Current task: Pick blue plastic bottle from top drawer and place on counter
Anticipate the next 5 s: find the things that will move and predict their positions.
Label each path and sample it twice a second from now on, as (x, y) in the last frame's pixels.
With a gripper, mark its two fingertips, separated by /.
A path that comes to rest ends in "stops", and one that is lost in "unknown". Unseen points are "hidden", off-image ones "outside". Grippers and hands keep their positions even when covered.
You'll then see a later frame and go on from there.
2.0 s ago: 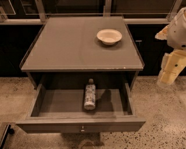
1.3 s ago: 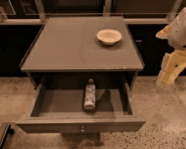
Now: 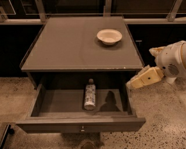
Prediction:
robot gripper with yellow fingers: (128, 86)/(150, 51) (121, 89)/(146, 59) (110, 92)/(135, 66) (101, 94)/(127, 72) (97, 95)/(124, 76) (92, 98)/(118, 81) (88, 100)/(114, 86) (84, 102)/(109, 89) (80, 102)/(105, 90) (76, 102)/(101, 90) (73, 103)/(97, 91)

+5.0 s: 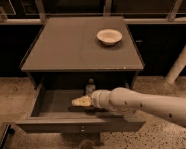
plastic water bottle with blue label: (90, 95) (90, 95) (90, 95) (86, 94) (84, 94) (84, 93) (84, 88) (89, 88) (91, 93) (91, 89) (93, 80)
robot gripper with yellow fingers: (73, 103)/(97, 91) (72, 104)/(96, 93) (74, 106)/(95, 95) (78, 104)/(92, 97) (79, 103)/(90, 97) (80, 102)/(91, 96) (83, 98)/(93, 91) (90, 99)/(99, 88) (95, 105)/(103, 91) (96, 102)/(103, 88) (100, 94)/(105, 78)

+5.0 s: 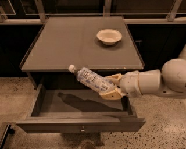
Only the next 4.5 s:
plastic water bottle with blue label: (93, 80) (96, 69) (98, 59) (95, 56) (95, 52) (95, 48) (96, 46) (96, 46) (96, 48) (97, 51)
robot gripper with yellow fingers: (100, 94)/(105, 78) (104, 84)/(110, 66) (106, 75)/(112, 57) (103, 71)/(108, 54) (102, 65)/(107, 50) (102, 60)/(107, 46) (102, 58)/(107, 44) (102, 58)/(107, 44) (102, 60)/(107, 43) (103, 64)/(108, 42)

